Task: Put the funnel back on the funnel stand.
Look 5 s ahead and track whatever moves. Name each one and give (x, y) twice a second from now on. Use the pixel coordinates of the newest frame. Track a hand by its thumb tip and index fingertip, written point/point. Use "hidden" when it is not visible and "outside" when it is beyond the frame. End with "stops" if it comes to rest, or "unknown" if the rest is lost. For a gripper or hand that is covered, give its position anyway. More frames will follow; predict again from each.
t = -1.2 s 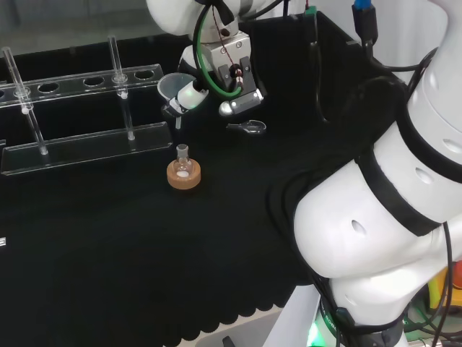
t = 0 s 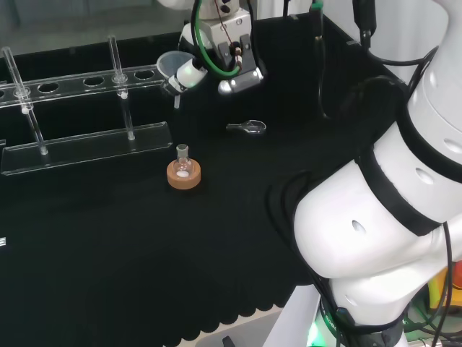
translucent plastic funnel: (176, 73) (166, 53) (157, 44) (149, 40) (141, 35) (138, 37) (134, 40) (134, 48) (136, 54) (139, 60) (142, 66)
robot hand: (167, 89)/(183, 69) (158, 70)/(174, 50) (151, 61)/(166, 40) (144, 57)/(157, 36) (139, 53)/(149, 30) (136, 54)/(146, 32) (131, 57)/(142, 35) (131, 65)/(142, 43) (135, 68)/(144, 48) (138, 72)/(147, 53) (138, 77)/(147, 55)

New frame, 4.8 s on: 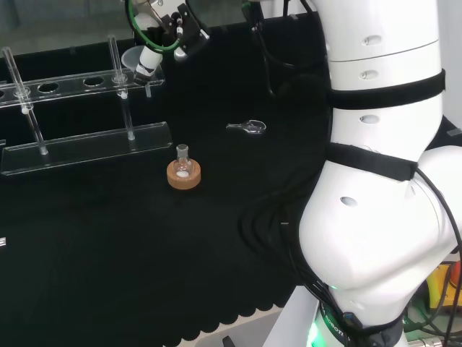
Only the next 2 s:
robot hand: (140, 79)/(149, 59) (134, 75)/(144, 49) (129, 67)/(134, 34) (125, 47)/(129, 11) (128, 34)/(134, 1)

